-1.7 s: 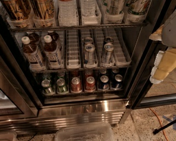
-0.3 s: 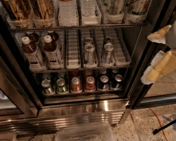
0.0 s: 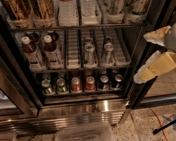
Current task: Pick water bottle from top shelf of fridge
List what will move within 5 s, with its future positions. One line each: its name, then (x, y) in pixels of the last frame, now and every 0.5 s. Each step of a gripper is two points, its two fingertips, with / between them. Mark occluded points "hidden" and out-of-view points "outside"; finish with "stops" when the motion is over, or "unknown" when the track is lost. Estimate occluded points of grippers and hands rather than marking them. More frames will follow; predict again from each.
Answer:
robot gripper with yellow fingers: (135, 80)/(144, 36) (118, 73)/(134, 30) (106, 67)/(127, 24) (97, 61)/(122, 19) (92, 60)/(117, 20) (89, 65)/(111, 23) (86, 66)/(107, 23) (82, 64)/(106, 23) (74, 58)/(108, 24) (63, 53)/(103, 22) (60, 49)/(101, 21)

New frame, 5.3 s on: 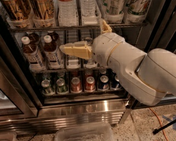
robot gripper with yellow fingers: (60, 48)/(101, 20) (59, 44)/(101, 18) (59, 41)/(101, 17) (58, 38)/(100, 15) (56, 34)/(98, 10) (62, 28)/(90, 12) (60, 28)/(91, 10) (59, 24)/(87, 8) (58, 21)/(83, 7) (57, 19)/(81, 5) (55, 18)/(79, 4)

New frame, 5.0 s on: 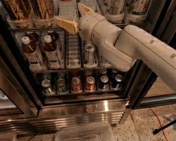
clear water bottle with red label: (68, 10) (68, 10) (67, 10) (67, 10) (67, 10) (67, 10) (67, 10) (67, 7) (69, 6) (70, 7) (68, 10)
robot gripper with yellow fingers: (55, 18)/(79, 4) (52, 16)/(77, 2) (52, 14)/(76, 0) (54, 12)/(76, 0) (57, 10)/(75, 0) (58, 10)/(75, 0) (57, 9)/(75, 0) (57, 7)/(75, 0) (57, 6)/(77, 0) (57, 7)/(78, 0) (56, 16)/(75, 3)

